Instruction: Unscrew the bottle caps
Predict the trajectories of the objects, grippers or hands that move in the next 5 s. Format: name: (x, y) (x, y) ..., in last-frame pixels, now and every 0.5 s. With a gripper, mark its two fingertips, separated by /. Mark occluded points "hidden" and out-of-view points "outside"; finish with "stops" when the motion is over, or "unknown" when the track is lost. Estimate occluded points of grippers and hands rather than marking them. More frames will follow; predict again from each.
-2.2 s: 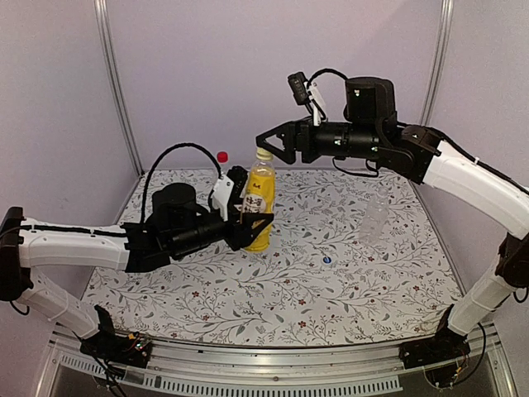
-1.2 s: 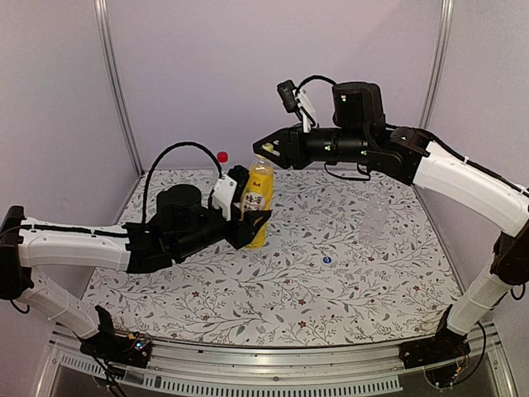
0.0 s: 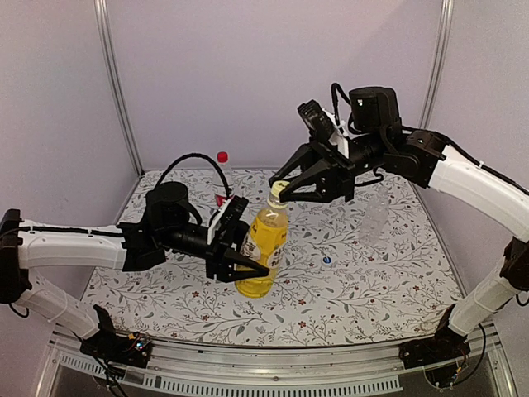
yellow juice bottle: (264, 245) (247, 223) (230, 202) (219, 189) (219, 191) (222, 194) (227, 199) (248, 217) (258, 220) (261, 219) (276, 208)
yellow bottle cap: (280, 189) (294, 192) (307, 195) (308, 218) (294, 257) (293, 264) stops
robot's left gripper: (275, 251)/(268, 272) (275, 258)/(263, 278) (247, 206)/(253, 224) (216, 186)/(231, 198) (221, 194)/(236, 207) (222, 194)/(237, 208) (225, 199)/(241, 212) (248, 218)/(261, 235) (258, 216)/(271, 234) (259, 218)/(272, 236) (247, 208)/(273, 234)
robot's right gripper: (279, 193)/(272, 184) (281, 171)/(275, 163) (305, 134)/(309, 129) (300, 224)/(305, 219) (290, 264)/(295, 259) (287, 267)/(293, 261) (285, 262)/(302, 245) (280, 169)/(299, 150) (270, 184)/(282, 173) (269, 184)/(274, 179) (283, 172)/(289, 168)

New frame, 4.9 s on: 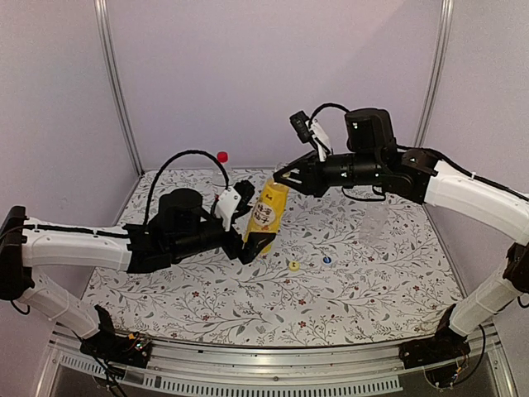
yellow juice bottle: (267, 213) (314, 197) (325, 209) (328, 209) stops
robot's left gripper: (250, 209)/(274, 236) (228, 196)/(259, 217) (223, 200)/(254, 220) (221, 198)/(252, 218) (216, 196)/(248, 214) (198, 188)/(231, 201) (199, 155)/(227, 164) (210, 159)/(228, 165) (216, 160)/(225, 164) (211, 156)/(223, 161) (209, 159)/(231, 169)
robot's right gripper: (277, 176)/(283, 172) (318, 162)/(326, 160) (327, 180)/(334, 177) (327, 180)/(335, 177) (325, 187)/(340, 182) (319, 184)/(347, 174) (318, 170)/(348, 160) (320, 165)/(350, 156) (320, 166)/(349, 157) (316, 170)/(344, 159) (314, 173)/(342, 161)

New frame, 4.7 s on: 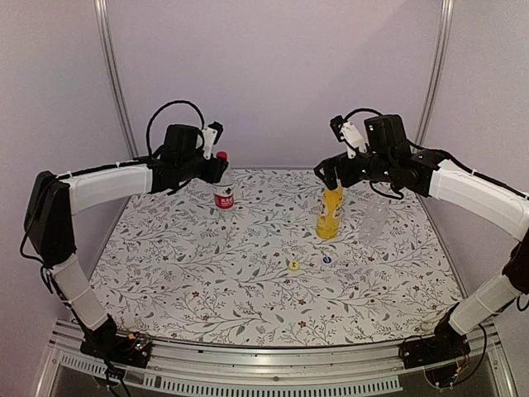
clear bottle with red label: (223, 185) (223, 185) (225, 184) (226, 180) (264, 193) (274, 206) stops
red bottle cap: (222, 157) (222, 157) (226, 156) (224, 151) (240, 153) (246, 162) stops
robot's left gripper: (208, 158)/(226, 166) (212, 158)/(232, 167) (220, 158)/(229, 162) (219, 153)/(228, 157) (242, 154)/(244, 163) (250, 163)/(250, 173) (250, 163)/(250, 173) (249, 163)/(249, 173) (249, 163)/(248, 172) (247, 159)/(248, 175) (238, 152)/(243, 178)
robot's right gripper: (316, 171)/(344, 159) (313, 174)/(341, 162) (313, 175)/(341, 163) (311, 177)/(337, 164) (293, 194)/(303, 172) (284, 220)/(282, 190) (278, 225)/(276, 200) (273, 225)/(271, 201) (272, 223)/(269, 206) stops

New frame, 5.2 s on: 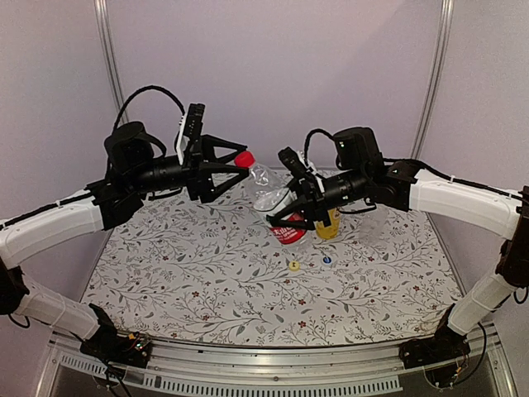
clear bottle with red label: (276, 206) (276, 207) (276, 208) (276, 208) (276, 204) (277, 199) (277, 205) (275, 218) (276, 218) (276, 216) (275, 201)
red bottle cap: (245, 160) (244, 160) (244, 161) (244, 161) (244, 159) (246, 157) (246, 162) (243, 172) (245, 170) (245, 168) (247, 154)
robot's left gripper: (245, 150)/(248, 172) (247, 151)/(247, 167) (246, 151)/(245, 161) (248, 154)/(247, 161) (247, 152)/(250, 154) (242, 155)/(250, 153) (227, 145)/(243, 151) (239, 151)/(236, 172) (249, 161)/(242, 174) (248, 163)/(243, 172) (248, 150)/(250, 153)
robot's right gripper: (272, 222)/(270, 208) (272, 223)/(269, 210) (272, 223)/(270, 210) (272, 223)/(270, 211) (271, 214)/(273, 203) (271, 209)/(276, 199) (271, 223)/(272, 214) (272, 233)/(269, 222) (274, 233)/(269, 222) (273, 233)/(269, 222) (270, 214)/(271, 204)

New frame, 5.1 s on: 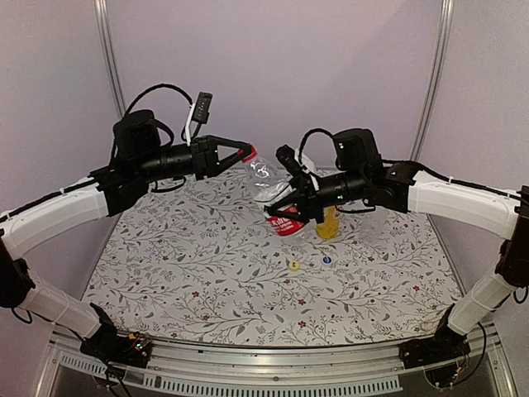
clear bottle with red label: (274, 198) (275, 191) (273, 207) (274, 216) (274, 217) (273, 210) (275, 192) (278, 189) (275, 206) (274, 215) (274, 215)
red bottle cap: (247, 152) (246, 146) (243, 160) (243, 168) (243, 169) (242, 164) (247, 149) (252, 147) (246, 161) (243, 165) (242, 164)
robot's left gripper: (248, 148)/(250, 150) (238, 141)/(253, 137) (230, 136)/(240, 150) (252, 159)/(246, 176) (254, 161)/(246, 174) (251, 159)/(248, 167) (246, 143)/(252, 143) (238, 147)/(258, 144) (231, 137)/(240, 153) (250, 153)/(244, 173) (251, 156)/(244, 171)
robot's right gripper: (269, 211)/(271, 202) (268, 198)/(273, 189) (267, 220)/(267, 210) (272, 232)/(268, 222) (272, 233)/(268, 223) (271, 231)/(268, 221) (269, 202)/(273, 193) (273, 196)/(279, 187) (269, 221)/(270, 211) (270, 229)/(267, 218) (270, 229)/(267, 219)

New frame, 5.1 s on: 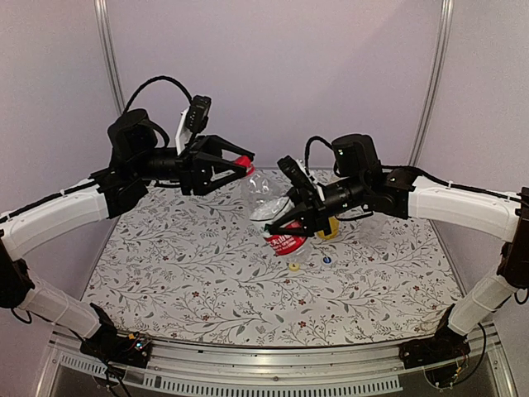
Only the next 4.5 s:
clear bottle with red label: (274, 215) (274, 215) (272, 204) (282, 188) (293, 172) (301, 161) (304, 164) (304, 168) (304, 172) (301, 182)
red bottle cap: (242, 164) (241, 162) (240, 154) (235, 173) (229, 197) (236, 232) (255, 265) (261, 274) stops
robot's left gripper: (251, 156)/(245, 170) (250, 157)/(246, 165) (248, 150)/(248, 154) (237, 137)/(242, 137) (218, 148)/(224, 149) (239, 232)/(245, 236) (258, 264)/(264, 269) (262, 269)/(270, 275) (255, 260)/(270, 273) (247, 203)/(268, 219)
robot's right gripper: (270, 230)/(267, 219) (270, 230)/(267, 220) (268, 220)/(268, 210) (271, 202)/(275, 193) (277, 191)/(282, 182) (295, 169)/(301, 161) (297, 173)/(303, 165) (297, 177)/(303, 170) (297, 179)/(303, 172) (295, 192)/(301, 184)

